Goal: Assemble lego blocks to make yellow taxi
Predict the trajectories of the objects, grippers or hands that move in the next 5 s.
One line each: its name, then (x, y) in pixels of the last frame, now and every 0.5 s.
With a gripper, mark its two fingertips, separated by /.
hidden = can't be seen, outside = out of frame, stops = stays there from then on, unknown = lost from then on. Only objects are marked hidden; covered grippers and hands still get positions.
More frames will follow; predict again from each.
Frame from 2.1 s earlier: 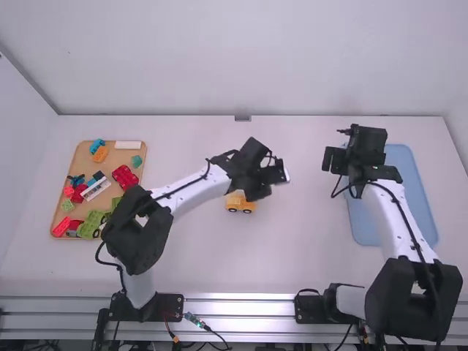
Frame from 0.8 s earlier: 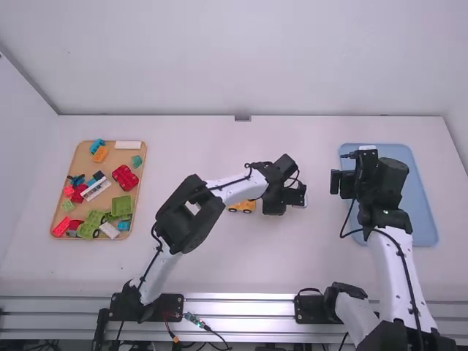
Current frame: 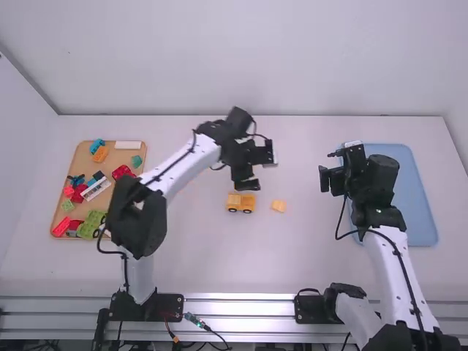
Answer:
robot's left gripper: (257, 161)/(260, 189) (225, 167)/(225, 192) (231, 168)/(231, 194) (229, 169)/(230, 196) (228, 167)/(229, 196) (228, 163)/(230, 192) (226, 155)/(232, 183) stops
robot's right gripper: (319, 167)/(352, 159) (286, 190)/(310, 171) (273, 214)/(285, 190) (276, 216)/(285, 200) (277, 210)/(279, 204) (275, 200)/(280, 197) (279, 201)/(285, 204) (282, 204)/(284, 210) (282, 195)/(282, 212) (287, 196)/(289, 220) (276, 166)/(297, 185)

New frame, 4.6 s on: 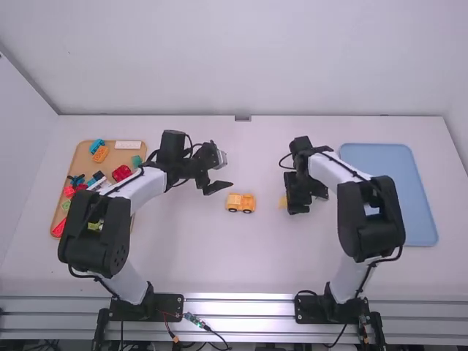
robot's left gripper: (226, 155)/(232, 183) (225, 157)/(232, 185) (225, 157)/(232, 184) (229, 170)/(231, 199) (235, 177)/(235, 208) (241, 188)/(240, 217) (243, 186)/(242, 214) (246, 189)/(245, 215) stops
robot's right gripper: (288, 190)/(291, 214) (272, 171)/(298, 179) (295, 185)/(303, 159) (288, 199)/(282, 171) (277, 215)/(272, 186) (271, 210)/(270, 183) (277, 215)/(280, 188) (272, 214)/(277, 191) (280, 213)/(285, 189) (279, 215)/(283, 193) (278, 208)/(279, 194)

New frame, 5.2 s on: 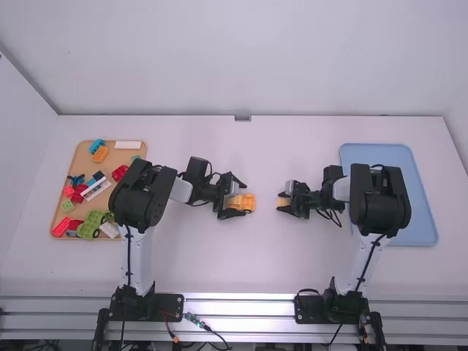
small yellow brick: (284, 203) (286, 202) (285, 201) (284, 201) (275, 201) (263, 197) (255, 195) (252, 193) (249, 192) stops
robot's left gripper: (247, 187)/(245, 213) (247, 187)/(245, 213) (246, 191)/(245, 211) (246, 194)/(245, 213) (246, 196)/(246, 210) (246, 196)/(246, 212) (246, 193)/(246, 208) stops
robot's right gripper: (277, 208)/(278, 196) (279, 208)/(281, 195) (280, 206)/(281, 197) (279, 206)/(281, 198) (269, 207)/(270, 199) (259, 201)/(258, 193) (249, 201)/(248, 193) (243, 198)/(243, 190) (242, 196)/(242, 189) (242, 199)/(242, 191) (242, 200)/(242, 192)

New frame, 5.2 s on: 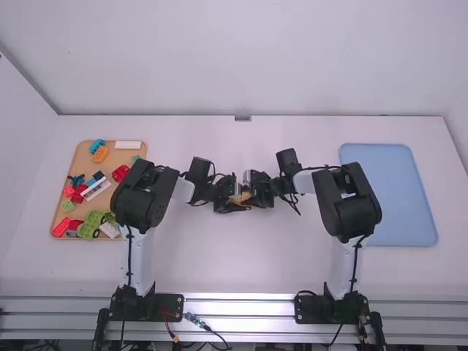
robot's left gripper: (246, 193)/(246, 208) (246, 193)/(246, 208) (246, 193)/(246, 208) (246, 193)/(246, 208) (246, 193)/(246, 208) (246, 193)/(246, 208) (246, 193)/(246, 208) (246, 193)/(246, 208) (246, 193)/(246, 208) (245, 189)/(246, 210) (236, 186)/(239, 211)
robot's right gripper: (241, 203)/(241, 190) (245, 201)/(246, 183) (247, 190)/(247, 190) (248, 193)/(248, 193) (246, 194)/(246, 194) (244, 196)/(244, 196) (243, 196)/(243, 196) (249, 194)/(249, 194) (268, 187)/(276, 170) (270, 191)/(283, 169) (271, 191)/(284, 168)

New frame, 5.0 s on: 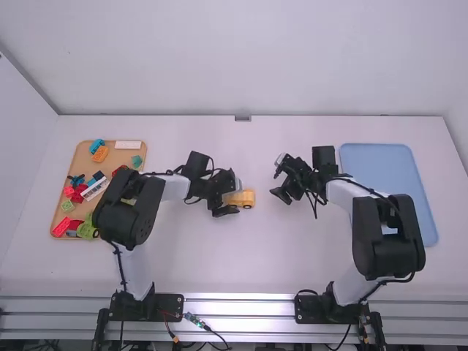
robot's left gripper: (236, 186)/(239, 211) (210, 165)/(217, 192) (156, 156)/(177, 175) (91, 149)/(118, 156) (89, 156)/(112, 162) (79, 148)/(104, 154) (81, 147)/(106, 150) (80, 147)/(106, 148) (76, 153)/(102, 152) (75, 152)/(101, 151) (73, 150)/(99, 149)
robot's right gripper: (271, 191)/(284, 168) (271, 190)/(284, 168) (270, 189)/(284, 167) (270, 188)/(284, 165) (270, 188)/(284, 165) (270, 187)/(284, 165) (270, 186)/(284, 163) (269, 178)/(284, 156) (269, 178)/(285, 157) (266, 179)/(282, 158) (264, 180)/(280, 159)

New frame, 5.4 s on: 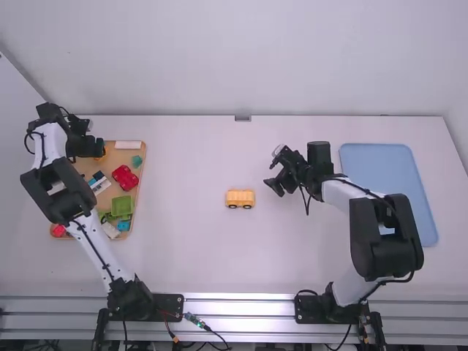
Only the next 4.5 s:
yellow-orange sloped brick: (100, 154) hidden hidden hidden hidden hidden hidden hidden hidden (232, 153)
robot's left gripper: (79, 153)/(104, 153) (87, 155)/(109, 157) (94, 155)/(113, 157) (97, 155)/(110, 156) (100, 156)/(110, 158) (102, 156)/(109, 158) (103, 157)/(110, 158) (115, 150)/(121, 152) (161, 137)/(166, 142) (234, 152)/(234, 160)
robot's right gripper: (264, 181)/(280, 160) (266, 181)/(282, 160) (266, 180)/(283, 160) (266, 181)/(283, 160) (266, 181)/(283, 161) (266, 181)/(282, 161) (258, 179)/(273, 156) (251, 169)/(266, 147) (241, 166)/(254, 142) (244, 169)/(249, 142)

